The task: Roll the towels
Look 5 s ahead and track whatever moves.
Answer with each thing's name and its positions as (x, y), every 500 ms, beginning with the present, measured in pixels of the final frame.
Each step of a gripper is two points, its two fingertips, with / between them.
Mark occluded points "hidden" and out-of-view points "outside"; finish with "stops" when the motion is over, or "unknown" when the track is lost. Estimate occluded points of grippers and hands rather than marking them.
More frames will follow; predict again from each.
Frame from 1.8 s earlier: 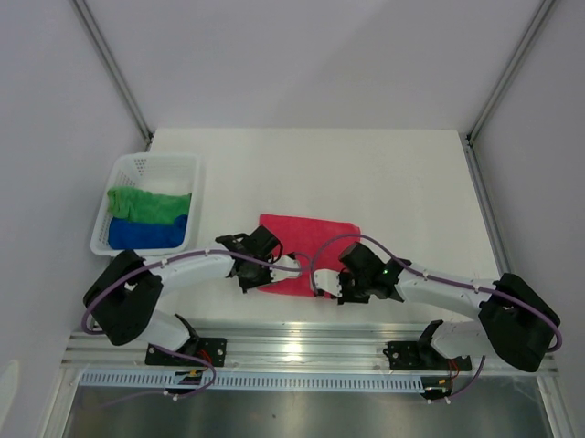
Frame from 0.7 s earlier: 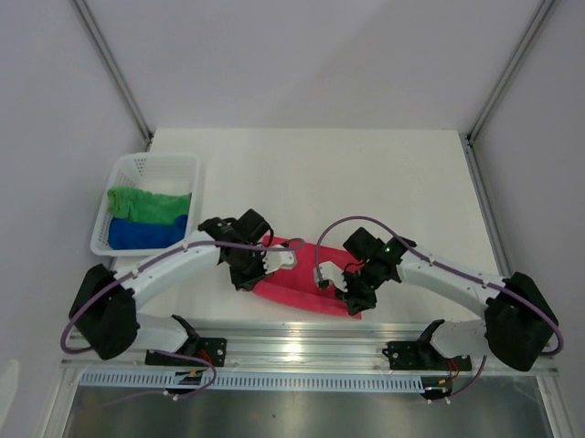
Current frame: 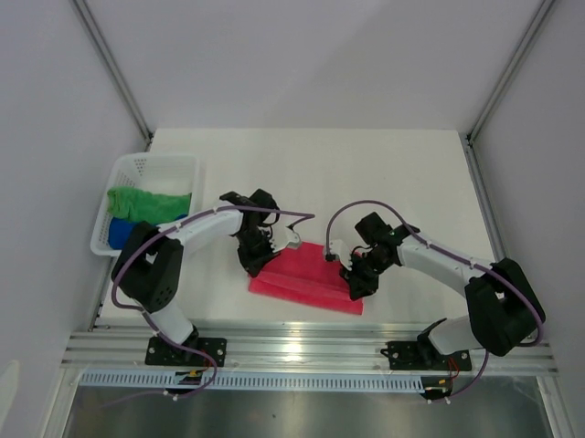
red towel: (308, 276) (308, 276) (309, 276) (311, 276) (311, 276) (308, 284) (304, 293) (301, 292) stops
robot's left gripper: (255, 275)/(255, 276) (255, 254)/(260, 262) (252, 254)/(256, 266) (253, 284)/(253, 300) (257, 287)/(257, 287) (251, 294)/(251, 294) (241, 303)/(241, 303) (247, 282)/(247, 283) (244, 270)/(248, 279) (239, 252)/(246, 266) (228, 164)/(247, 188)
robot's right gripper: (351, 298)/(352, 297) (353, 279)/(356, 272) (344, 296)/(345, 285) (347, 316)/(347, 303) (350, 314)/(350, 304) (349, 316)/(349, 316) (345, 318)/(345, 318) (346, 299)/(346, 299) (345, 291)/(347, 285) (350, 261)/(364, 235) (360, 198)/(376, 182)

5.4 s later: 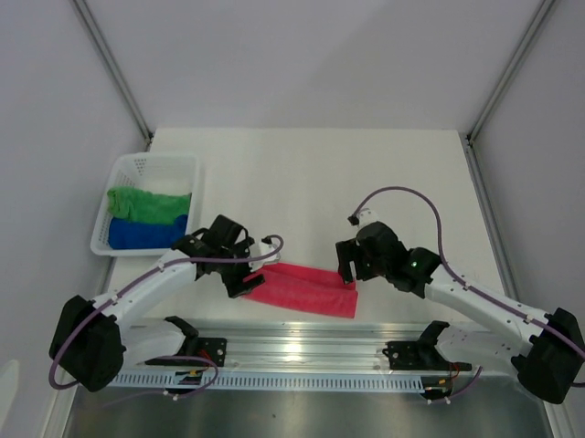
red towel: (300, 288) (299, 289) (298, 290) (296, 290) (295, 289) (294, 288) (293, 288) (293, 288) (291, 292) (289, 298) (286, 304)
robot's left gripper: (244, 268)/(250, 292) (254, 272)/(256, 286) (252, 287)/(252, 287) (245, 297)/(245, 297) (246, 284)/(248, 288) (240, 256)/(246, 264) (247, 276)/(248, 291) (245, 288)/(244, 305) (246, 289)/(246, 289) (243, 298)/(243, 298) (238, 305)/(238, 305)
robot's right gripper: (340, 271)/(364, 263) (343, 298)/(363, 294) (343, 300)/(343, 300) (340, 307)/(340, 307) (344, 295)/(349, 296) (345, 276)/(359, 274) (323, 307)/(330, 291) (332, 323)/(334, 305) (337, 314)/(338, 311) (336, 327)/(336, 310) (335, 320)/(335, 320)

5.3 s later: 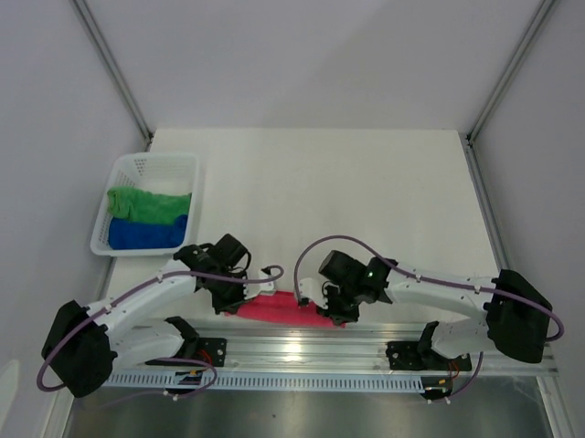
red towel: (285, 308) (285, 300) (285, 299) (284, 301) (282, 305) (280, 299) (282, 289) (282, 287) (282, 286) (281, 282) (281, 278)
robot's left gripper: (235, 312)/(235, 312) (237, 291)/(238, 298) (241, 293)/(240, 310) (238, 299)/(238, 304) (233, 310)/(233, 310) (234, 301)/(234, 301) (237, 294)/(237, 294) (236, 293)/(236, 293) (236, 292)/(236, 293) (240, 265)/(243, 277) (250, 271)/(250, 272)
robot's right gripper: (335, 322)/(335, 322) (333, 311)/(333, 311) (332, 308)/(332, 308) (332, 307)/(332, 307) (330, 308)/(330, 308) (328, 295)/(331, 290) (326, 265)/(333, 255) (294, 289)/(298, 272) (293, 284)/(293, 284) (294, 278)/(294, 278) (293, 275)/(293, 275)

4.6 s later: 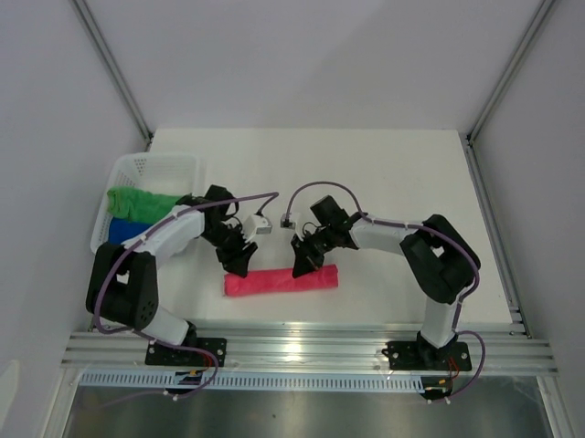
robot's left gripper: (242, 265)/(246, 276) (250, 274)/(250, 274) (248, 271)/(248, 271) (246, 270)/(246, 270) (238, 247)/(244, 253) (227, 252)/(237, 260) (225, 264)/(236, 269) (223, 265)/(237, 269) (229, 276)/(232, 276) stops
robot's right gripper: (294, 275)/(294, 275) (294, 274)/(294, 273) (297, 264)/(305, 253) (303, 267)/(307, 263) (304, 267)/(305, 266) (304, 266)/(307, 264) (303, 263)/(309, 260) (304, 262)/(310, 259) (302, 263)/(310, 259) (312, 244)/(329, 238) (324, 269)/(345, 268)

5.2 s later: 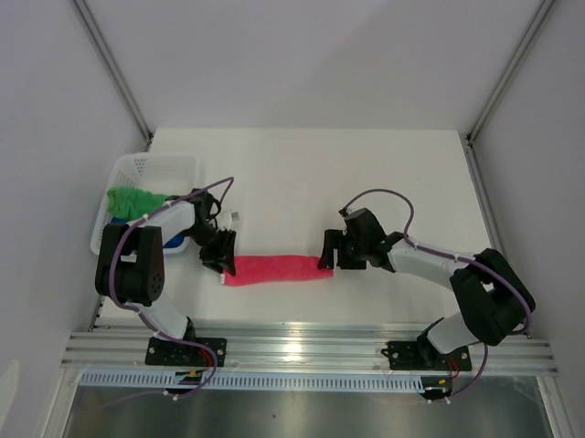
red towel: (278, 269) (278, 269) (279, 267) (277, 263) (265, 236) (216, 182) (164, 185) (147, 200) (144, 207) stops
robot's left gripper: (227, 274)/(234, 274) (226, 278)/(235, 277) (236, 274)/(237, 273) (233, 270)/(233, 270) (228, 252)/(229, 252) (181, 185)/(182, 185) (125, 190)/(126, 190) (113, 210)/(114, 210) (112, 214)/(113, 214) (107, 212)/(117, 211) (100, 206)/(115, 207)
robot's right gripper: (319, 266)/(339, 266) (315, 263)/(329, 265) (320, 267)/(323, 267) (318, 259)/(321, 260) (308, 242)/(310, 242) (258, 162)/(260, 163) (190, 183)/(192, 182) (180, 202)/(182, 201) (174, 207)/(181, 205) (185, 200)/(198, 198) (188, 192)/(201, 190)

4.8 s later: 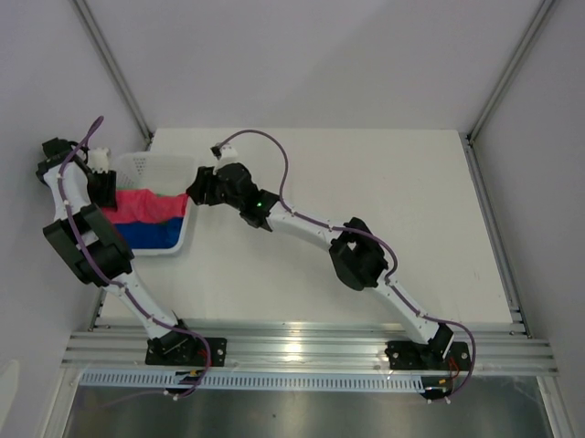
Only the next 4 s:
robot's left gripper: (101, 210)/(116, 210) (97, 210)/(113, 211) (131, 194)/(131, 194) (167, 207)/(167, 207) (150, 213)/(155, 214) (152, 201)/(165, 205) (214, 220)/(223, 226) (218, 220)/(227, 227) (218, 220)/(227, 227)
robot's right gripper: (188, 193)/(201, 190) (187, 194)/(200, 191) (205, 202)/(215, 200) (242, 200)/(252, 198) (266, 207)/(285, 203) (350, 195)/(380, 200) (363, 215)/(393, 221) stops

